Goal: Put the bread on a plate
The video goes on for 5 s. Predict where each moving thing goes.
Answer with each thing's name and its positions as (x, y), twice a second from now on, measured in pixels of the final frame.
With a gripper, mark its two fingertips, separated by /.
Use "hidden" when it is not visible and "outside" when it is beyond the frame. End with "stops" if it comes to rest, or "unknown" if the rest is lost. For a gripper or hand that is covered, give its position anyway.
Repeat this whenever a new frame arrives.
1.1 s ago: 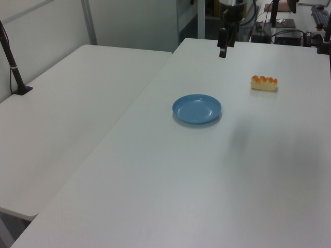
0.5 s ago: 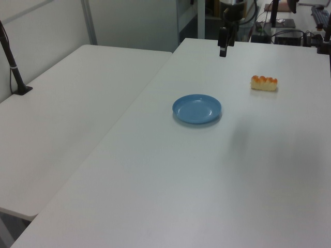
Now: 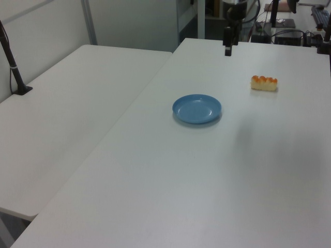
toy bread roll: (264, 83) (264, 83) (264, 83) (264, 83) (264, 83) (256, 77) (226, 72) (201, 88) (191, 103) stops
gripper: (235, 45)/(228, 55) (256, 40)/(251, 49) (268, 55)/(265, 65) (269, 69)/(267, 80) (267, 79)/(265, 90) (262, 84)/(261, 87) (227, 70)/(226, 72) (196, 99)/(195, 101) (194, 104)/(193, 109) (199, 88)/(195, 100) (217, 59)/(210, 70)

